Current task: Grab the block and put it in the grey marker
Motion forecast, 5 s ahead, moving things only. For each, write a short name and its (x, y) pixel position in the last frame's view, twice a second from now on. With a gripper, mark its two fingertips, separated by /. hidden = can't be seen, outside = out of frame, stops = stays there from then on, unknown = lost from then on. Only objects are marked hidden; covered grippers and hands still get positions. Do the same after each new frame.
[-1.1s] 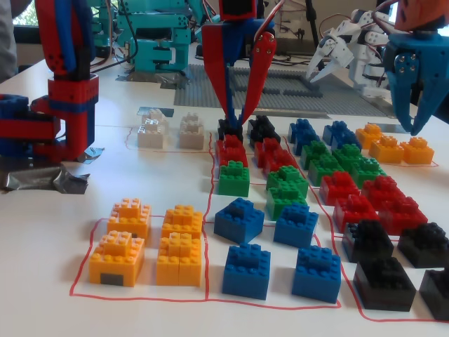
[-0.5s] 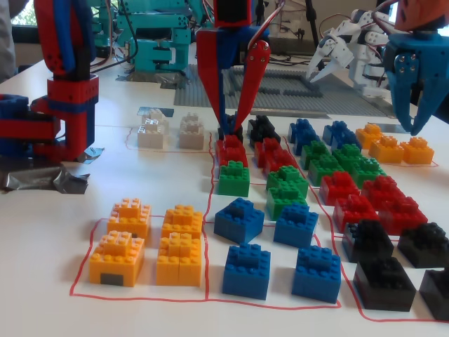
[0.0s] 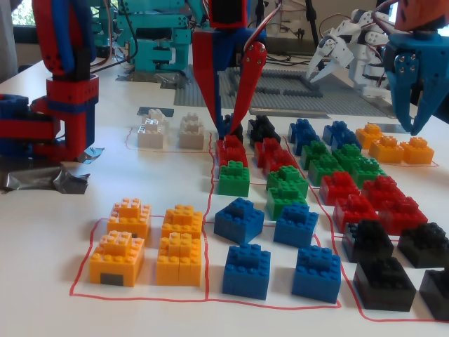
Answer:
blue block: (247, 271) (247, 271) (247, 271) (247, 271) (247, 271) (247, 271) (246, 271) (242, 268) (246, 240) (259, 139) (245, 81)
left gripper: (222, 138)/(227, 138) (191, 157)/(220, 160) (161, 175)/(213, 183) (179, 202)/(238, 212) (204, 229)/(265, 240) (209, 245)/(273, 259) (213, 260)/(278, 275) (217, 266)/(269, 280) (222, 238)/(271, 250) (236, 142)/(280, 146) (225, 86)/(260, 83)
right gripper: (408, 131)/(414, 135) (408, 131)/(414, 135) (408, 131)/(414, 135) (408, 131)/(414, 135) (409, 132)/(414, 135) (410, 133)/(415, 136) (410, 132)/(415, 136) (409, 124)/(414, 127) (415, 109)/(421, 111) (426, 119)/(437, 121) (420, 131)/(447, 130)

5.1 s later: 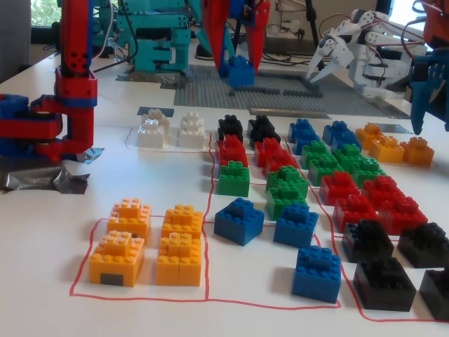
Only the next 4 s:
blue block: (241, 72) (192, 62) (164, 75) (160, 99) (156, 104) stops
orange block: (417, 151) (417, 151) (417, 151) (417, 151) (420, 151) (422, 143) (413, 112) (402, 86) (404, 95)
left gripper: (222, 77)/(254, 72) (189, 67)/(191, 63) (166, 80)/(159, 79) (161, 101)/(157, 101) (161, 88)/(156, 90) (173, 75)/(169, 77) (215, 91)/(216, 91) (255, 122)/(259, 122) (260, 138)/(265, 137)
right gripper: (417, 134)/(448, 131) (405, 138)/(438, 134) (400, 139)/(434, 136) (400, 145)/(434, 141) (403, 153)/(435, 147) (405, 152)/(435, 142) (396, 119)/(427, 109) (385, 91)/(416, 86) (389, 99)/(418, 96)

